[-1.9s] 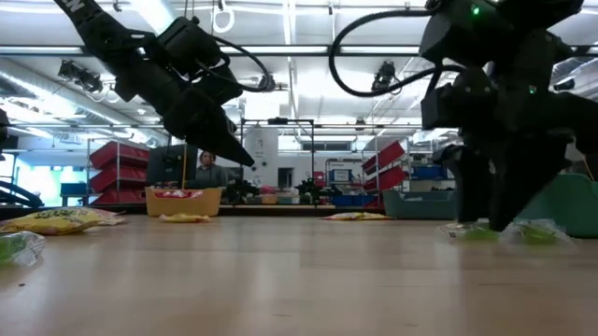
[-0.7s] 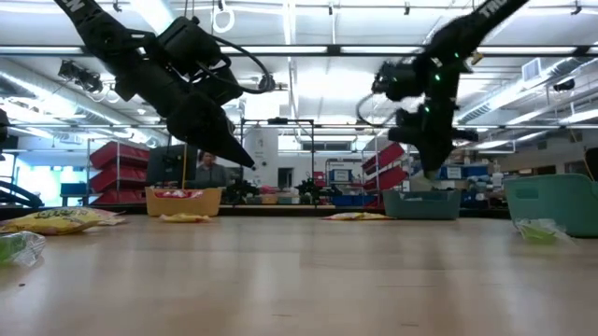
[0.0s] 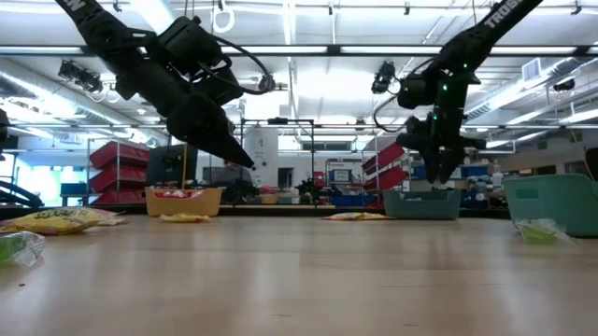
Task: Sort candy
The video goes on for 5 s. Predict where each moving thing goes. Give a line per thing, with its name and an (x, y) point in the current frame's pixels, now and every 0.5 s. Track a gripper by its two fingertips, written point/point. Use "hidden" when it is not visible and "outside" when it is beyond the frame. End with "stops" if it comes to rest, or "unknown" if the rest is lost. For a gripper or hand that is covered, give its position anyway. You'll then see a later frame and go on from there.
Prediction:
green candy in clear wrapper: (541, 231) (541, 231) (541, 231) (540, 231) (537, 231) (534, 230) (531, 230) (444, 191) hidden hidden hidden
robot's left gripper: (252, 166)/(252, 166) (252, 166)/(252, 166) (251, 166)/(251, 166) (249, 169)/(249, 169) (247, 172)/(247, 172) (244, 175)/(244, 175) (243, 175)/(243, 175) (244, 175)/(244, 175) (242, 177)/(242, 177) (234, 183)/(234, 183) (172, 151)/(172, 151)
robot's right gripper: (429, 182)/(439, 182) (473, 138)/(465, 143) (550, 176)/(498, 180) (577, 233)/(520, 229) (496, 207)/(495, 207) (517, 207)/(483, 210) (551, 241)/(529, 241) (428, 194)/(428, 194) (407, 180)/(407, 180) (413, 192)/(421, 192) (384, 160)/(384, 160)

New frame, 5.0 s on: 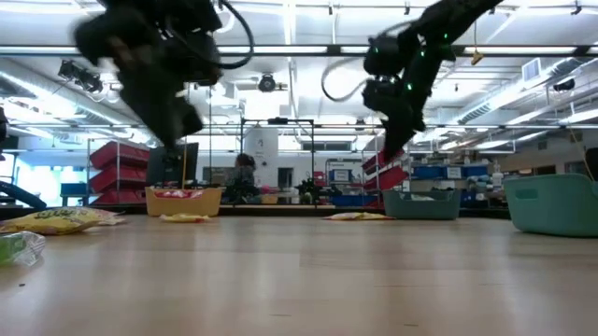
green candy in clear wrapper: (13, 249) (13, 249) (9, 227) (33, 209) (100, 222) (160, 232) (189, 231) (233, 228) (253, 227) (257, 210) (302, 172)
robot's left gripper: (172, 151)/(172, 151) (65, 147)/(62, 145) outside outside (116, 220)/(116, 220) (139, 175)/(139, 175) (133, 237)/(133, 237) (248, 217)/(248, 217) (241, 151)/(241, 151) (206, 135)/(206, 135) (207, 127)/(207, 127)
robot's right gripper: (384, 160)/(384, 160) (341, 139)/(341, 139) (333, 126)/(333, 126) (331, 116)/(331, 116) (332, 113)/(332, 113) (318, 98)/(318, 100) (283, 114)/(284, 119) (281, 157)/(290, 166) (292, 209)/(294, 200) (273, 225)/(274, 224) (308, 144)/(308, 144)

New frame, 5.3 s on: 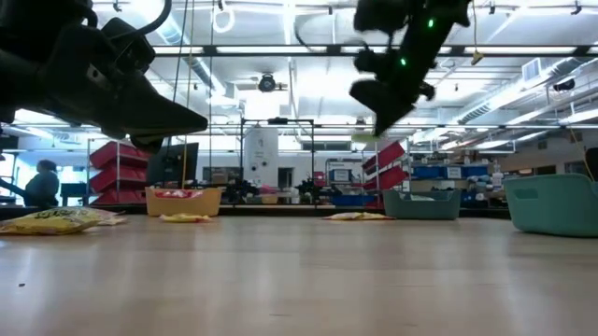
green candy in clear wrapper: (363, 138) (392, 182) (390, 194) (389, 195) (389, 195) (389, 195) hidden hidden hidden hidden hidden
teal plastic basket: (561, 205) (561, 205) (561, 205) (561, 205) (561, 205) (520, 205) (417, 205) (337, 204) stops
robot's left gripper: (206, 125)/(206, 125) (205, 130)/(205, 130) (206, 131)/(206, 131) (206, 131)/(206, 131) (205, 134)/(205, 134) (205, 137)/(205, 137) (205, 137)/(205, 137) (205, 137)/(205, 137) (204, 141)/(204, 141) stops
robot's right gripper: (376, 137)/(376, 137) (404, 181)/(404, 181) (385, 195)/(389, 194) (410, 157)/(414, 156) (511, 152)/(511, 152) (487, 206)/(487, 206) (351, 220)/(351, 220) (280, 160)/(282, 161) (320, 165)/(325, 163) (339, 198)/(343, 197) (341, 215)/(344, 213)

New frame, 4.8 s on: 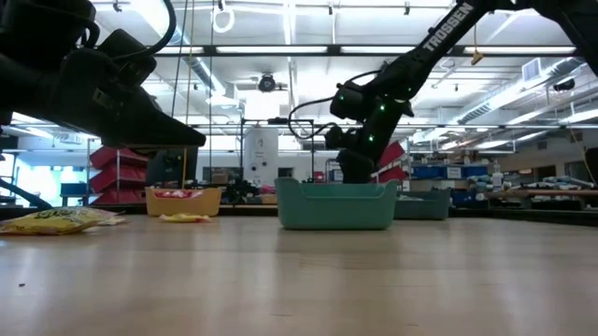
robot's right gripper: (339, 203)/(342, 202) (343, 219)/(345, 218) (338, 168)/(338, 168) (344, 171)/(344, 171) (331, 200)/(331, 200) (316, 176)/(322, 176) (332, 159)/(337, 158) (348, 213)/(351, 209) (352, 212)/(353, 212) (335, 148)/(335, 148) (340, 203)/(346, 202)

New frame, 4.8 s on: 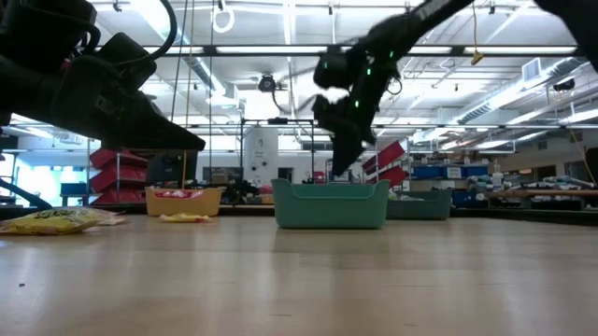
yellow candy packet: hidden hidden (327, 149) (336, 171) hidden hidden hidden hidden hidden hidden hidden
yellow candy packet: (185, 218) (185, 218) (185, 218) (185, 218) (185, 218) (185, 218) (185, 218) (185, 218) (188, 217) (210, 211) (260, 202)
robot's left gripper: (203, 146)/(203, 146) (202, 149)/(202, 149) (202, 150)/(202, 150) (202, 150)/(202, 150) (202, 151)/(202, 150) (205, 160)/(205, 159) (190, 196)/(190, 196) (192, 208)/(191, 214) (198, 220)/(198, 223) (233, 193)/(233, 193) (301, 122)/(301, 122)
robot's right gripper: (334, 175)/(336, 175) (344, 221)/(349, 220) (331, 167)/(331, 167) (338, 150)/(338, 150) (362, 194)/(361, 194) (361, 186)/(356, 182) (339, 147)/(338, 146) (340, 123)/(339, 121) (341, 124)/(341, 122) (386, 110)/(385, 108) (408, 91)/(408, 90)

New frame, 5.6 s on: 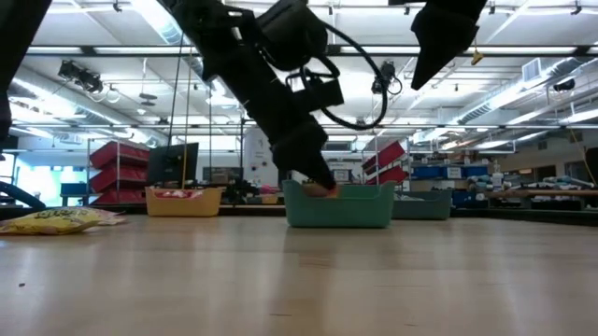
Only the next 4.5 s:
robot's left gripper: (332, 184)/(332, 184) (329, 181)/(330, 186) (319, 135)/(319, 135) (262, 115)/(262, 115) (252, 121)/(252, 121) (248, 127)/(248, 127) (247, 130)/(247, 130) (246, 132)/(246, 132) (244, 137)/(244, 137) (242, 140)/(242, 140)
robot's right gripper: (416, 89)/(416, 89) (416, 88)/(416, 87) (440, 115)/(440, 115) (548, 164)/(546, 167) outside outside outside (520, 85)/(518, 88) outside outside

